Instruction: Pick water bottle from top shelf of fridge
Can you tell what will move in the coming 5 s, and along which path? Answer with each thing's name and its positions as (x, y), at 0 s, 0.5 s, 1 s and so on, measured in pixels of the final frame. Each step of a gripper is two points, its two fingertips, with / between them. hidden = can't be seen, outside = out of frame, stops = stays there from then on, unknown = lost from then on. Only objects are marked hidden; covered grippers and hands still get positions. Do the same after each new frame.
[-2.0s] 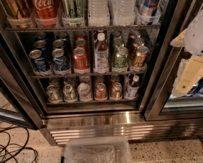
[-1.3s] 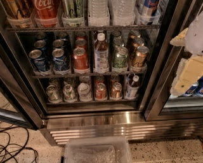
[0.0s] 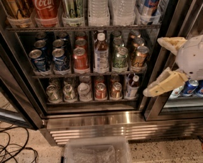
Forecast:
robot gripper with yellow fingers: (144, 93)/(158, 40) (134, 95)/(152, 42) (127, 96)/(148, 44) (111, 90)/(137, 37) (92, 80)/(128, 32) (87, 70)/(131, 31) (99, 61)/(148, 30) (95, 53)/(140, 24) (91, 44)/(133, 18) (91, 36)/(129, 13) (97, 28)/(135, 8)

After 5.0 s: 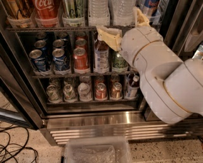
robot gripper with yellow fingers: (97, 28)/(135, 8) (98, 23)/(130, 8) (103, 16)/(130, 5) (107, 12)/(135, 3) (108, 9)/(139, 0) (108, 8)/(140, 0) (109, 8)/(141, 0) (105, 8)/(139, 0) (103, 5)/(138, 0) (104, 2)/(138, 0) (108, 1)/(139, 0)

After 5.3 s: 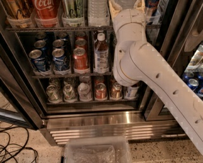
clear plastic water bottle: (124, 7) (125, 7) (126, 6) (126, 5) (127, 4) (128, 2) hidden hidden hidden (144, 8) (138, 11)
robot gripper with yellow fingers: (111, 0)/(140, 0) (112, 0)/(140, 0) (117, 0)/(138, 0) (118, 0)/(139, 0) (118, 0)/(139, 0) (117, 0)/(139, 0) outside outside outside (131, 4)/(156, 0) (122, 7)/(150, 0)

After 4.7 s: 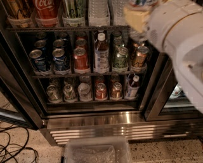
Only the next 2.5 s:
clear plastic water bottle: (141, 11) (137, 11) (131, 18) (123, 28) (119, 43) (118, 53)
robot gripper with yellow fingers: (125, 8)/(152, 0) (121, 6)/(149, 0) (113, 18)/(143, 11) (102, 35)/(136, 27) (98, 55)/(132, 44) (97, 68)/(132, 55)

